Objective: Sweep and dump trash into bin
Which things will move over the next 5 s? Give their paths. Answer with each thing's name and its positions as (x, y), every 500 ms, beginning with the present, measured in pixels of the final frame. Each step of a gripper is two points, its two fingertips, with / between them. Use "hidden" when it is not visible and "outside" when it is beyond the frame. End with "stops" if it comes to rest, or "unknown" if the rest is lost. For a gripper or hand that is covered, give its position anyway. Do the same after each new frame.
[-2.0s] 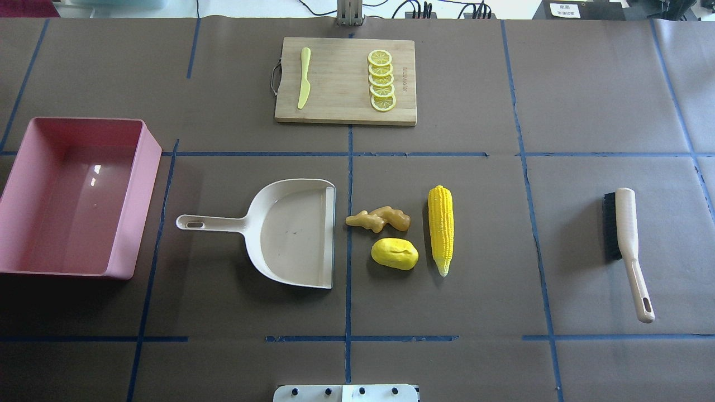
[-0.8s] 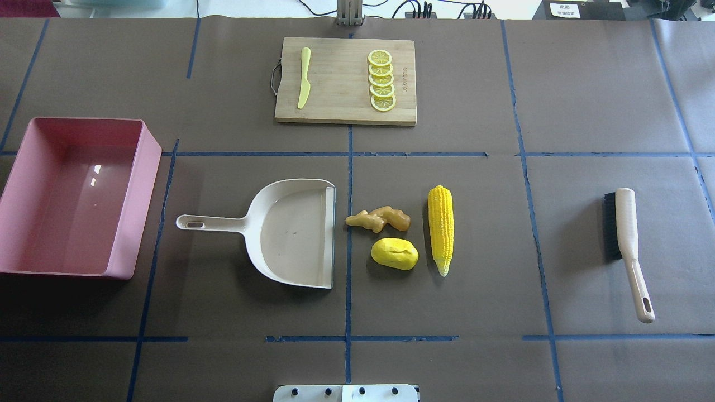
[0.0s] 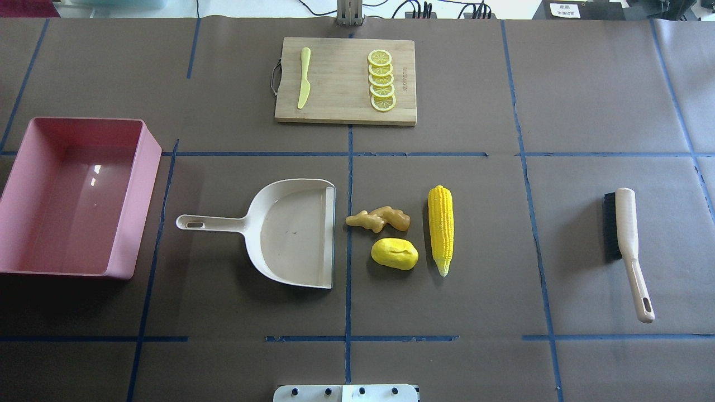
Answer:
robot's left gripper: outside outside outside/(19, 92) (28, 85)/(62, 111) (72, 102)/(102, 129) (81, 104)/(110, 132) (84, 107)/(113, 134) (88, 106)/(116, 133) (91, 104)/(120, 131) (102, 109)/(129, 138) (133, 123)/(149, 162)
robot's right gripper: outside outside outside (659, 174)/(706, 184) (630, 212)/(676, 219) (609, 247)/(652, 257) (609, 262)/(653, 272) (607, 270)/(647, 278) (614, 275)/(633, 280) (619, 277)/(632, 280) (615, 275)/(627, 278)

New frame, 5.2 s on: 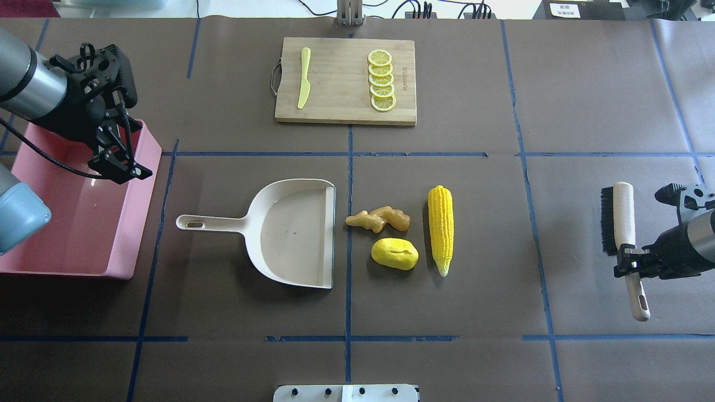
beige hand brush with black bristles: (622, 239) (614, 232) (611, 230) (609, 228) (608, 227) (608, 227) (608, 227) (608, 227) (608, 227) (600, 227) (573, 228)
robot's left gripper: (139, 132)/(149, 174) (186, 171)/(183, 217) (212, 184)/(207, 228) (215, 188)/(211, 230) (212, 195)/(208, 237) (213, 203)/(208, 244) (210, 210)/(206, 250) (209, 216)/(205, 249) (210, 226)/(209, 240) stops
robot's right gripper: (614, 273)/(626, 276) (605, 267)/(617, 269) (601, 265)/(613, 268) (599, 262)/(611, 265) (598, 262)/(610, 265) (597, 262)/(609, 265) (598, 262)/(610, 265) (598, 262)/(610, 265) (598, 262)/(610, 265) (595, 262)/(607, 265) (565, 262)/(577, 265)

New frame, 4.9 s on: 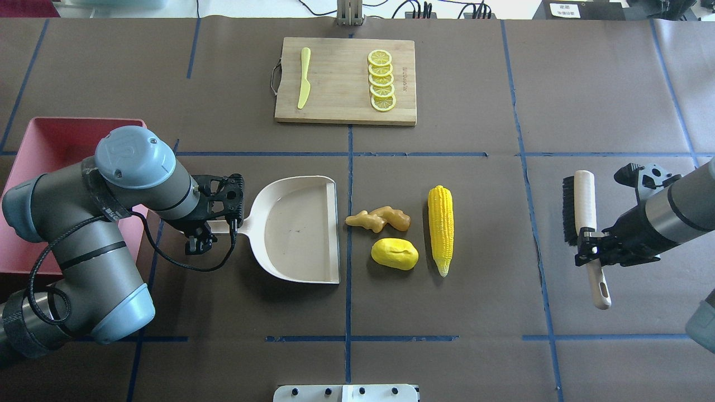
beige dustpan: (285, 229) (285, 229) (285, 229) (285, 229) (285, 229) (285, 229) (285, 229) (285, 229) (281, 222) stops
beige hand brush with black bristles: (584, 227) (539, 231) (510, 239) (497, 237) (486, 237) (460, 242) (435, 251) (411, 259) (395, 262) (386, 262) (383, 262)
yellow corn cob: (441, 229) (441, 229) (441, 229) (441, 229) (441, 229) (434, 231) (410, 238) (387, 244) (373, 249) (366, 251) hidden
ginger root: (379, 219) (379, 219) (379, 219) (379, 219) (379, 219) (379, 219) (364, 219) (348, 220) (341, 218) stops
yellow lemon-like toy: (394, 254) (394, 254) (394, 254) (394, 254) (394, 254) (394, 254) (379, 259) (364, 264) (355, 269) (350, 270) (350, 275)
robot's left gripper: (213, 225)/(212, 240) (213, 225)/(212, 240) (214, 225)/(213, 240) (214, 225)/(213, 240) (214, 225)/(213, 240) (213, 225)/(212, 240) (213, 225)/(213, 240) (214, 225)/(213, 239) (211, 220)/(211, 234) (211, 207)/(210, 222) (211, 211)/(211, 226)
robot's right gripper: (575, 262)/(588, 265) (527, 266)/(540, 269) (504, 276)/(518, 276) (494, 273)/(508, 272) (485, 273)/(498, 272) (459, 277)/(472, 275) (433, 285)/(445, 283) (411, 294)/(423, 291) (394, 294)/(407, 292) (385, 294)/(398, 292) (381, 296)/(394, 294)

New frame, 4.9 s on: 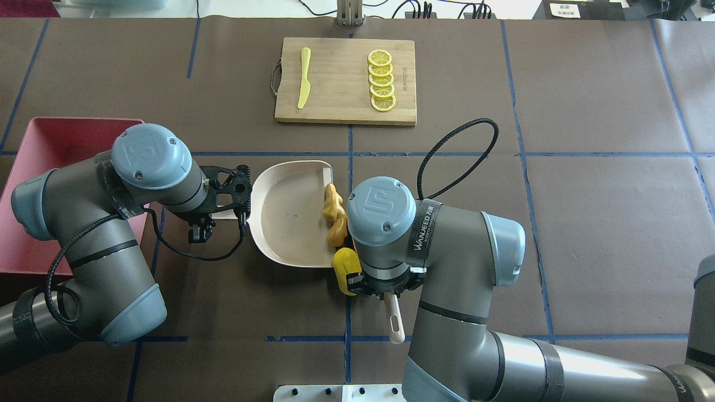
beige dustpan: (281, 213) (287, 232) (286, 247) (290, 256) (292, 258) (293, 258) (293, 259) (294, 259) (301, 261) (306, 266) (310, 271)
beige hand brush with black bristles: (382, 262) (386, 261) (387, 260) (380, 268) (361, 279) (343, 269) (324, 259) (319, 248) (324, 240) (340, 227) (362, 210)
yellow corn cob: hidden (366, 254) (366, 255) (363, 259) hidden hidden (316, 264) (318, 263) (326, 266) (333, 270) (340, 274)
ginger root: (335, 216) (340, 231) (340, 235) (335, 241) (317, 249) (300, 257) (284, 266) (279, 269) (288, 274) (296, 278) (300, 282)
yellow lemon-like toy: (349, 271) (355, 286) (355, 289) (351, 294) (342, 304) (331, 301) (320, 299) (317, 297) (325, 300) (332, 305) (335, 310)
robot's left gripper: (211, 209)/(210, 224) (214, 222)/(212, 238) (211, 237)/(210, 253) (214, 246)/(212, 262) (215, 247)/(213, 263) (216, 247)/(214, 263) (216, 247)/(214, 263) (216, 249)/(214, 264) (225, 248)/(223, 264) (235, 256)/(233, 272) (239, 264)/(237, 279)
robot's right gripper: (381, 295)/(394, 293) (384, 295)/(397, 293) (386, 293)/(399, 291) (378, 302)/(392, 300) (356, 312)/(369, 311) (319, 305)/(332, 304) (309, 294)/(323, 294) (311, 282)/(325, 282) (315, 278)/(328, 278) (320, 268)/(335, 268) (353, 248)/(367, 249)

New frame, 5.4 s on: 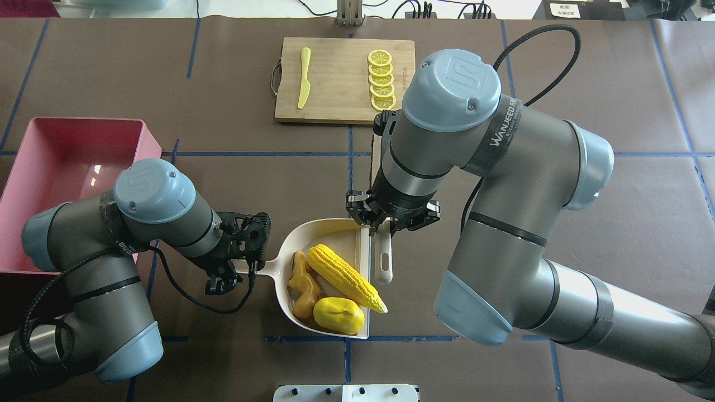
beige dustpan: (314, 276) (314, 263) (309, 230) (278, 204) (217, 164) (133, 137) (45, 128) (10, 125) (6, 131) (6, 150) (6, 166)
beige hand brush with black bristles: (381, 194) (397, 187) (414, 180) (438, 168) (481, 168) (507, 165) (524, 161) (558, 168) (601, 181) (632, 199) (655, 215)
yellow corn cob: (345, 277) (346, 264) (343, 229) (313, 202) (247, 160) (161, 129) (70, 119) (21, 124) (5, 143) (9, 163) (20, 180)
ginger root: (304, 285) (304, 274) (299, 246) (268, 227) (205, 190) (123, 163) (38, 153) hidden hidden hidden hidden
yellow lemon-like toy: (338, 315) (340, 301) (339, 267) (309, 242) (248, 201) (163, 172) (72, 165) (21, 165) (3, 175) (4, 195) (8, 212)
robot's left gripper: (241, 264)/(238, 279) (240, 256)/(237, 271) (231, 232)/(230, 248) (197, 218)/(196, 235) (134, 189)/(134, 206) (38, 166)/(37, 183) outside outside outside outside outside
robot's right gripper: (370, 232)/(385, 233) (387, 224)/(401, 225) (404, 219)/(419, 220) (423, 209)/(438, 210) (476, 208)/(492, 209) (500, 208)/(516, 208) (512, 198)/(528, 199) (554, 215)/(569, 215) (601, 225)/(617, 224) (648, 240)/(663, 239) (664, 256)/(678, 254)

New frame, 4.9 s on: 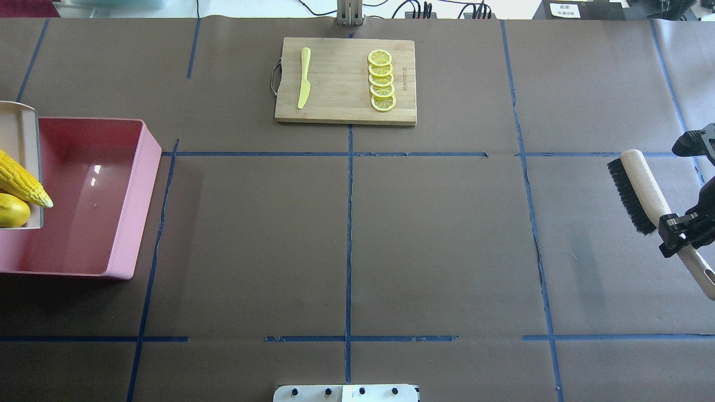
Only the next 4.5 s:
beige dustpan: (7, 165) (5, 167) (5, 165) (7, 161) (9, 157) (29, 167) (52, 159) (80, 145) (130, 157) (198, 189)
beige hand brush with black bristles: (655, 213) (655, 218) (654, 218) (650, 216) (646, 214) (631, 218) (624, 226) (618, 231) stops
yellow corn cob: (13, 178) (49, 182) (97, 167) (97, 159) (96, 150) (96, 148) hidden hidden (96, 148) (96, 148)
yellow lemon-like toy: (6, 211) (30, 222) (98, 250) stops
robot's left gripper: outside outside outside outside outside outside outside outside (19, 153)/(16, 173) (103, 175)/(99, 193)
robot's right gripper: (662, 253)/(677, 252) (664, 258)/(678, 257) (664, 258)/(678, 257) (663, 255)/(677, 255) (647, 248)/(659, 249) (627, 253)/(638, 254) (622, 264)/(634, 264) (612, 265)/(637, 265) (618, 240)/(660, 243) (647, 202)/(691, 208)

